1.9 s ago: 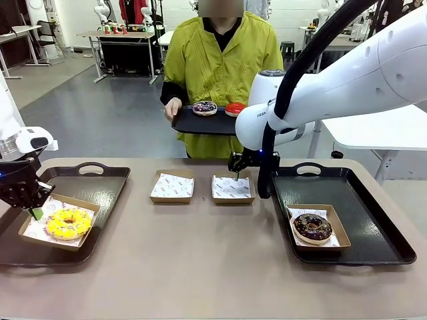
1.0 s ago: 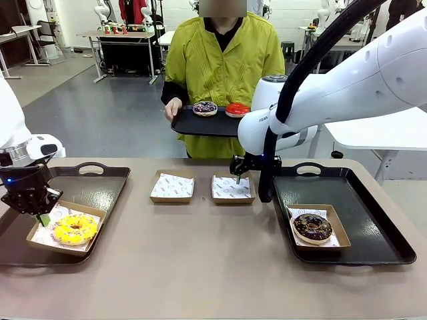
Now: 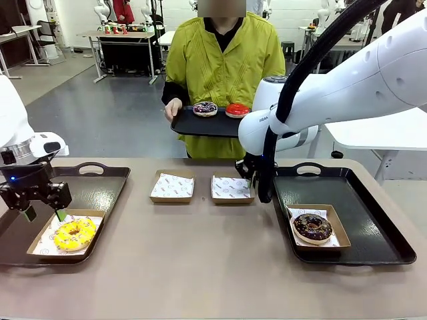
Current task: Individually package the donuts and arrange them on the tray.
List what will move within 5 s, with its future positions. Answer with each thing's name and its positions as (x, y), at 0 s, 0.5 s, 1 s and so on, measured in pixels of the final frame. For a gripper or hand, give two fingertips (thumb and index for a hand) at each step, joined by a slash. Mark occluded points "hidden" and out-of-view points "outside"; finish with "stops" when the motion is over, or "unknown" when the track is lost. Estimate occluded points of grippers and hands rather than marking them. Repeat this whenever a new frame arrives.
brown paper box with liner: (232, 187) (232, 187) (233, 159) (247, 131) (246, 129) (244, 127) (244, 127) (245, 129) (244, 129) (244, 129) (278, 124)
red glazed donut: (238, 110) (237, 110) (236, 109) (236, 110) (235, 110) (233, 106) (232, 103) (243, 126) (241, 129) (240, 130) (273, 126)
dark donut with white drizzle: (205, 109) (204, 109) (204, 108) (203, 110) (203, 111) (202, 111) (203, 110) (204, 112) (200, 113) (191, 115) (186, 117)
small black tray: (218, 122) (217, 122) (216, 121) (215, 122) (215, 123) (214, 123) (216, 123) (218, 125) (214, 125) (205, 126) (202, 128)
hand on the left: (175, 115)/(172, 122) (174, 115)/(171, 122) (172, 113)/(169, 121) (184, 103)/(178, 114) (214, 107)/(218, 112) (231, 108)/(242, 109) (233, 106)/(244, 104) (246, 122)/(259, 127) (188, 105)/(184, 113) (163, 117)/(158, 122) (159, 122)/(152, 127)
robot's left gripper: (64, 218)/(31, 218) (66, 215)/(31, 216) (55, 193)/(30, 204) outside outside outside outside outside outside outside outside
robot's right gripper: (253, 187)/(248, 187) (250, 186)/(250, 186) (253, 159)/(253, 159) (270, 127)/(270, 127) (266, 122)/(266, 122) (266, 122)/(266, 122) (266, 122)/(265, 122) (266, 122)/(265, 122) (266, 122)/(265, 122) (266, 122)/(265, 122) (294, 117)/(294, 117)

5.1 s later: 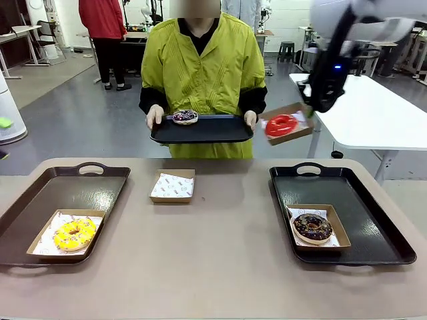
brown paper box with liner: (286, 123) (322, 142) (318, 154) (316, 159) (317, 161) (317, 161) (316, 167) (318, 174) (321, 176) (321, 178) (321, 181)
red glazed donut: (282, 125) (316, 145) (312, 156) (311, 162) (312, 164) (312, 164) (311, 171) (313, 177) (316, 179) (316, 180) (317, 183)
dark donut with white drizzle: (185, 117) (188, 117) (198, 115) (204, 113) (207, 111) stops
small black tray: (202, 129) (206, 128) (216, 127) (221, 125) stops
hand on the left: (158, 123)/(151, 128) (163, 122)/(155, 127) (173, 120)/(167, 126) (180, 117)/(173, 123) (182, 115)/(175, 121) stops
hand on the right: (249, 124)/(252, 130) (252, 123)/(256, 128) (262, 123)/(265, 128) (267, 121)/(271, 126) stops
robot's left gripper: (7, 131)/(4, 160) (94, 127)/(73, 145) (130, 155)/(104, 159) (144, 177)/(118, 174) (148, 178)/(121, 175) (147, 178)/(121, 175) (150, 179)/(124, 176) (163, 178)/(137, 175) (167, 181)/(141, 178) (166, 185)/(141, 182) (162, 187)/(146, 185)
robot's right gripper: (308, 117)/(307, 117) (344, 136)/(344, 136) (339, 149)/(339, 149) (338, 157)/(337, 157) (338, 156)/(338, 156) (338, 156)/(337, 156) (336, 163)/(336, 163) (339, 169)/(339, 169) (342, 171)/(342, 171) (342, 173)/(342, 173) (346, 176)/(336, 175)

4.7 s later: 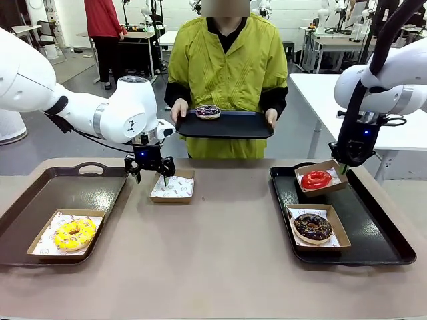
brown paper box with liner: (173, 186) (173, 186) (171, 186) (170, 187) (173, 180) (183, 155) (187, 142) stops
dark donut with white drizzle: (208, 112) (208, 112) (207, 111) (207, 112) (208, 113) (208, 114) (207, 102) (206, 119) (195, 138) (191, 146) (191, 146)
small black tray: (224, 125) (224, 124) (224, 124) (223, 125) (223, 126) (223, 127) (223, 125) (225, 125) (224, 125) (220, 127) (213, 128)
hand on the left: (183, 116)/(177, 122) (183, 116)/(176, 122) (183, 112)/(175, 121) (202, 103)/(195, 112) (218, 105)/(213, 111) (220, 109)/(216, 115) (216, 98)/(218, 103) (217, 113)/(219, 118) (206, 129)/(213, 130) (188, 128)/(190, 131) (171, 121)/(167, 127)
hand on the right: (270, 123)/(273, 128) (270, 122)/(273, 128) (270, 122)/(273, 127) (270, 123)/(272, 129) (270, 124)/(273, 130) (269, 125)/(272, 131) (270, 123)/(272, 129) (270, 123)/(274, 129) (269, 123)/(273, 129) (266, 124)/(269, 130) (259, 126)/(262, 131)
robot's left gripper: (166, 185)/(141, 182) (155, 187)/(153, 187) (155, 187)/(153, 187) (154, 186)/(154, 186) (155, 183)/(155, 183) (164, 153)/(164, 153) (168, 139)/(168, 139) stops
robot's right gripper: (342, 174)/(341, 174) (354, 176)/(329, 172) (355, 175)/(329, 171) (357, 174)/(328, 171) (354, 168)/(327, 161) (389, 162)/(371, 143) (416, 175)/(412, 150) (417, 179)/(418, 152) stops

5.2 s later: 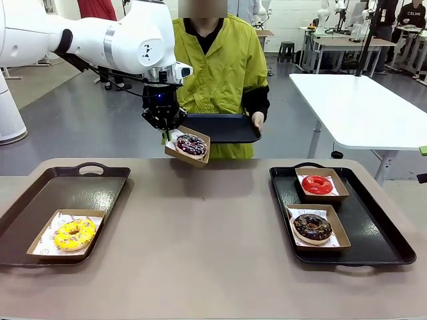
brown paper box with liner: (187, 145) (153, 137) (83, 157) (67, 162) (67, 162) (69, 166) (69, 172) (69, 178) (72, 182) stops
dark donut with white drizzle: (191, 146) (158, 137) (91, 156) (74, 163) (74, 162) (76, 166) (75, 172) (75, 178) (78, 182) stops
small black tray: (211, 128) (209, 128) (221, 127) (262, 118) (295, 109) (323, 105) (348, 109) (359, 115) (360, 119) stops
hand on the left: (168, 122)/(163, 127) (163, 123)/(158, 127) (174, 124)/(171, 131) (222, 119)/(223, 127) (278, 115)/(279, 122) (326, 113)/(329, 119) (362, 116)/(367, 123) (370, 120)/(377, 129) (367, 124)/(374, 132) (365, 126)/(372, 132) (364, 126)/(370, 132)
hand on the right: (256, 125)/(260, 131) (255, 126)/(258, 131) (265, 124)/(268, 129) (294, 109)/(298, 111) (302, 98)/(313, 98) (311, 91)/(324, 91) (325, 93)/(335, 93) (333, 100)/(341, 100) (337, 104)/(343, 103) (340, 105)/(344, 101) (341, 105)/(344, 101)
robot's left gripper: (169, 139)/(169, 139) (133, 133)/(133, 133) (65, 150)/(65, 150) (47, 158)/(47, 158) (47, 158)/(47, 158) (48, 160)/(48, 160) (50, 168)/(50, 168) (50, 174)/(50, 174) (57, 177)/(50, 177) (66, 173)/(42, 174) (68, 173)/(44, 174)

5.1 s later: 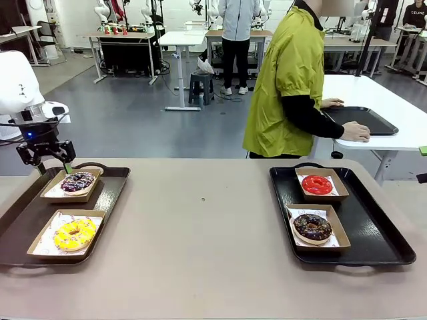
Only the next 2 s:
robot's left gripper: (70, 172)/(42, 173) (59, 164)/(37, 171) outside outside outside

